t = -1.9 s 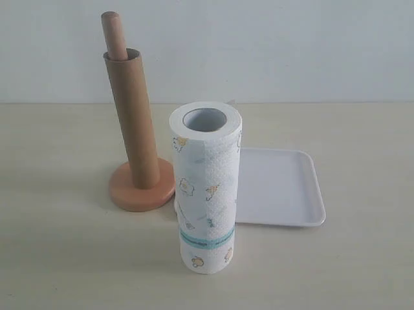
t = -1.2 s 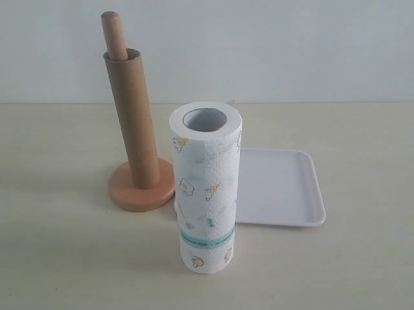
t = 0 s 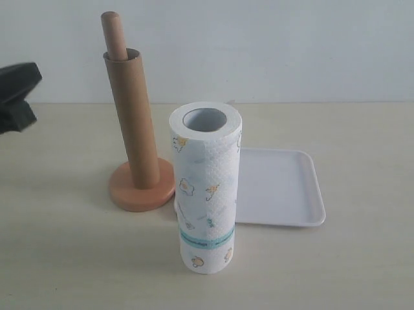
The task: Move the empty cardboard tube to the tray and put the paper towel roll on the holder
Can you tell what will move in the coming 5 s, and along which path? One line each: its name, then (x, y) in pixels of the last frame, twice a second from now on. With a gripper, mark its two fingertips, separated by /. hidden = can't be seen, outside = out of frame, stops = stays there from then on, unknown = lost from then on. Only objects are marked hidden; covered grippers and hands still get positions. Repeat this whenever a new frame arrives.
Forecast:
brown cardboard tube: (134, 120) (134, 120) (134, 120) (132, 114) (123, 85) (115, 56) (83, 0) hidden hidden hidden hidden
robot's left gripper: (30, 67)/(33, 67) (87, 135)/(89, 135) (92, 136)/(109, 143) (100, 112)/(141, 139) (131, 110)/(161, 131) (123, 60)/(144, 72) outside outside outside outside outside

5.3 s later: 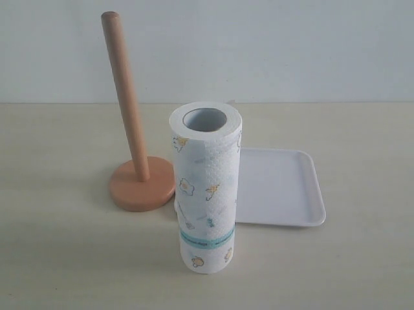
brown cardboard tube: hidden hidden hidden hidden hidden hidden (302, 104) (308, 122) hidden hidden hidden
robot's left gripper: outside outside outside outside (277, 42)/(281, 78) (278, 71)/(283, 104) (290, 81)/(301, 113) (297, 102)/(309, 133) (284, 121)/(291, 152) (278, 138)/(284, 168) (266, 153)/(269, 182)

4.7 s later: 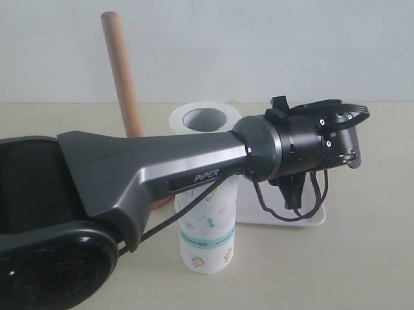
robot's left gripper: (274, 140)/(279, 170) (260, 154)/(261, 183) (253, 163)/(254, 192) (261, 160)/(262, 188) (255, 161)/(257, 189) (251, 165)/(252, 193) (243, 161)/(244, 192) (244, 161)/(246, 193) (255, 150)/(256, 183) (266, 143)/(268, 177) (305, 96)/(308, 137)

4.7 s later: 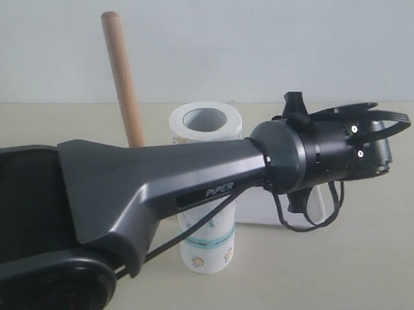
brown cardboard tube: hidden hidden (248, 184) (248, 183) (247, 178) (246, 173) stops
robot's left gripper: (281, 134)/(282, 170) (307, 59)/(316, 103) outside outside outside outside outside outside outside outside outside

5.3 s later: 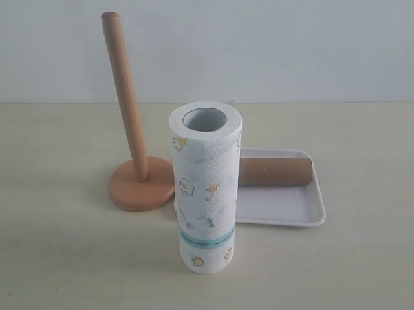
robot's right gripper: outside outside outside outside outside (279, 198)/(279, 198) (247, 224)/(281, 188) (236, 210)/(273, 161) (183, 203)/(227, 155) (166, 201)/(208, 162) (172, 193)/(204, 165)

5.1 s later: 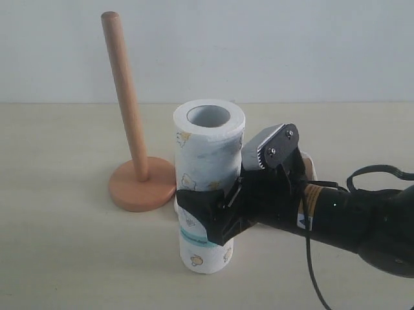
white printed paper towel roll: (208, 184) (195, 57) (161, 20) (121, 6) (105, 0) (112, 41) (116, 66) (120, 82) (123, 98) (125, 114) (127, 120)
robot's right gripper: (172, 191)/(204, 164) (157, 33)/(204, 17) outside outside outside (66, 16)/(119, 10) (71, 49)/(121, 40) (74, 71)/(121, 60) (84, 94)/(128, 82) (85, 109)/(129, 96) (80, 107)/(137, 92)

